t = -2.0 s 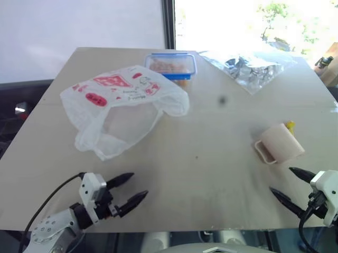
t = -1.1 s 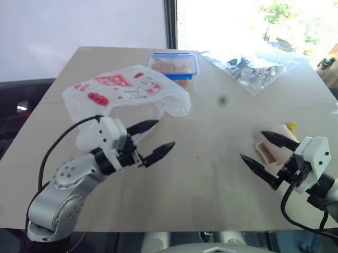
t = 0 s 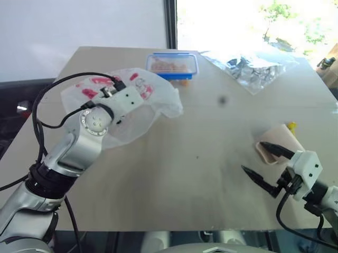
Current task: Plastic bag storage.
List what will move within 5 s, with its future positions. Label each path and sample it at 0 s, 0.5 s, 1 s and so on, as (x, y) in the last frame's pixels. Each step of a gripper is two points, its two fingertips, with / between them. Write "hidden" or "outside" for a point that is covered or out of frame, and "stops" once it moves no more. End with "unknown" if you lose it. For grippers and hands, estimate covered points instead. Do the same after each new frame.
white plastic bag with red print: (120, 105) (123, 104) (125, 103) (125, 104) (129, 102) (142, 108) (149, 113) (152, 114) (154, 114) (152, 115) (148, 114)
pale pink mug: (280, 144) (283, 143) (288, 142) (284, 138) (192, 109) (152, 106) (155, 108) (154, 112) (153, 112) (152, 111) (148, 111)
small yellow spoon: (291, 130) hidden hidden (291, 130) (291, 130) (291, 130) (291, 130) (291, 130) (277, 128) (244, 124) (194, 113)
left gripper: (127, 99)/(138, 108) (128, 89)/(139, 96) (131, 77)/(137, 81) (135, 70)/(139, 71) (148, 59)/(151, 61) (154, 60)/(157, 62) (165, 62)/(167, 65) (156, 70)/(158, 72) (154, 73)/(157, 75) (154, 72)/(157, 74) (151, 68)/(154, 70)
right gripper: (259, 142)/(241, 165) (266, 143)/(250, 161) (272, 143)/(261, 154) (266, 142)/(262, 145) (184, 127)/(182, 130) (149, 120)/(147, 125) (150, 108)/(149, 123) (200, 98)/(194, 114) (252, 97)/(240, 107) (232, 111)/(226, 117) (195, 115)/(192, 119)

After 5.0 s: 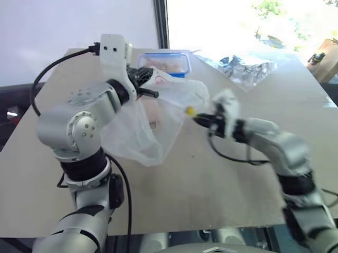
white plastic bag with red print: (148, 114) (156, 114) (164, 113) (173, 115) (173, 118) (173, 119) (173, 119) (175, 121) (175, 123) stops
left gripper: (151, 68)/(154, 70) (152, 69)/(154, 71) (153, 69)/(155, 71) (159, 70)/(161, 73) (161, 72)/(164, 74) (165, 70)/(169, 73) (174, 79)/(179, 87) (184, 108)/(185, 131) (196, 118)/(197, 141) (195, 134)/(196, 147) (193, 150)/(195, 152)
right gripper: (195, 115)/(192, 119) (193, 107)/(187, 115) (191, 98)/(182, 112) (188, 102)/(178, 119) (230, 95)/(213, 113) (243, 99)/(230, 110) (235, 105)/(233, 108) (233, 105)/(231, 108) (228, 103)/(226, 106) (226, 103)/(224, 106) (224, 103)/(222, 105)

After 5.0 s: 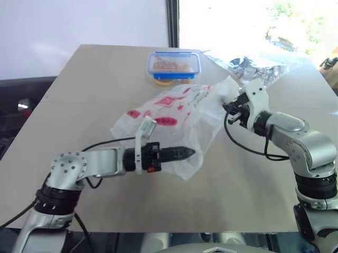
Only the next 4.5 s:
white plastic bag with red print: (176, 124) (174, 126) (172, 118) (174, 77) (190, 53) (223, 78) (217, 116) (228, 131) (235, 144) (239, 153)
pale pink mug: hidden hidden (166, 119) (177, 98) (203, 88) (227, 109) (222, 123) (228, 133) (229, 141) (229, 144)
left gripper: (193, 150)/(195, 152) (190, 137)/(192, 139) (182, 115)/(185, 117) (171, 83)/(174, 84) outside (160, 53)/(162, 55) (160, 110)/(176, 111) (140, 147)/(157, 163) (141, 151)/(157, 167) (144, 147)/(159, 164)
right gripper: (224, 103)/(222, 105) (222, 102)/(220, 105) (222, 98)/(219, 100) (224, 83)/(222, 86) outside (314, 14)/(312, 18) (284, 112)/(261, 127) (312, 155)/(292, 179) (321, 158)/(308, 183) (331, 157)/(329, 182)

